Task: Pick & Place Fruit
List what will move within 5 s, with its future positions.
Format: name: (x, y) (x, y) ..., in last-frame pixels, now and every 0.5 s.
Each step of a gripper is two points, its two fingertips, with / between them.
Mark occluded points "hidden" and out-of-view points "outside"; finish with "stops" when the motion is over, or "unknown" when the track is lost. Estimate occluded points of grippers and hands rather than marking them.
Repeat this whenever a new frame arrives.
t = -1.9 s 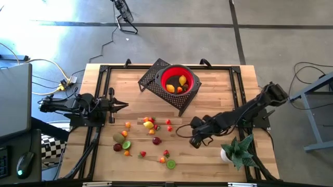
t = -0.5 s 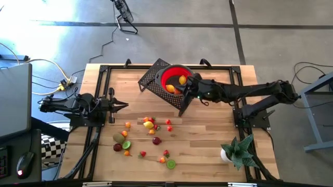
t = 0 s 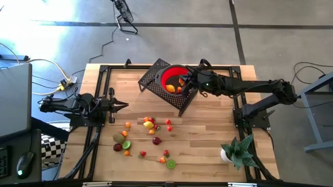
robot's right gripper: (180, 77)/(180, 77) (181, 76)/(181, 75) (183, 77)/(183, 77) (181, 78)/(184, 75) (178, 87)/(178, 86) (177, 103)/(177, 102) (177, 111)/(177, 111) (176, 114)/(176, 114) (172, 119)/(172, 119) (179, 116)/(179, 116) (184, 115)/(184, 115)

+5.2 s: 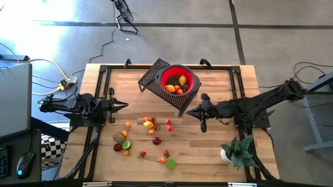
robot's left gripper: (129, 105)/(129, 105) (129, 105)/(129, 105) (129, 100)/(129, 101) (129, 101)/(129, 101) (129, 102)/(129, 103) (132, 98)/(133, 99) (133, 96)/(134, 97) (133, 97)/(133, 98) (133, 98)/(133, 98) (133, 98)/(133, 99) (134, 100)/(134, 101)
robot's right gripper: (186, 113)/(186, 113) (196, 97)/(196, 97) (199, 85)/(199, 85) (197, 85)/(197, 85) (186, 87)/(186, 87) (184, 88)/(184, 88) (184, 85)/(184, 85) (187, 90)/(187, 90) (190, 93)/(190, 93) (189, 98)/(189, 98) (189, 106)/(189, 106)

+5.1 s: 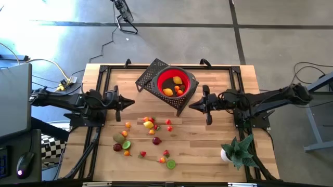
robot's left gripper: (135, 102)/(135, 103) (141, 114)/(141, 114) (142, 116)/(142, 117) (143, 117)/(143, 118) (141, 116)/(141, 117) (141, 116)/(142, 117) (148, 117)/(148, 117) (149, 116)/(149, 117) (148, 111)/(149, 116) (148, 109)/(149, 119) (148, 115)/(149, 124)

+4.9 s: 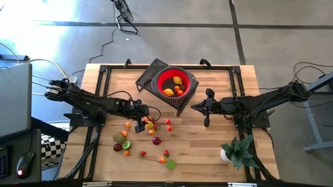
yellow lemon: (148, 125) (149, 124) (149, 124) (149, 124) (149, 124) (149, 124) (149, 124) (149, 124) (149, 124) (150, 123) (153, 118)
robot's left gripper: (148, 114)/(149, 123) (149, 119)/(150, 127) (149, 119)/(150, 128) (149, 119)/(150, 128) (150, 119)/(151, 128) (150, 119)/(151, 128) (150, 119)/(151, 128) (150, 120)/(151, 127) (150, 120)/(151, 127) (150, 121)/(151, 128) (155, 116)/(155, 123)

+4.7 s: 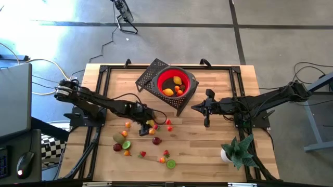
yellow lemon: (150, 123) (155, 115) (161, 98) (169, 76) (172, 75) (172, 78) (170, 80) (168, 85) stops
robot's left gripper: (152, 120)/(152, 127) (158, 113)/(158, 121) (163, 92)/(165, 100) (170, 72)/(174, 80) (173, 72)/(177, 78) (172, 75)/(177, 80) (171, 75)/(176, 81) (173, 72)/(176, 78) (169, 86)/(169, 87) (153, 95)/(153, 95) (140, 103)/(140, 103)

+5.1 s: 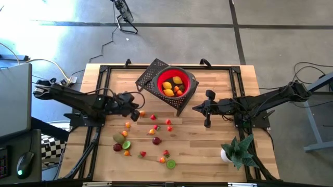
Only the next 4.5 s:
robot's left gripper: (139, 105)/(139, 105) (134, 111)/(134, 111) (134, 112)/(134, 112) (133, 112)/(135, 114) (131, 112)/(138, 115) (131, 109)/(138, 113) (136, 105)/(143, 109) (140, 107)/(147, 110) (141, 110)/(147, 114) (141, 111)/(147, 116)

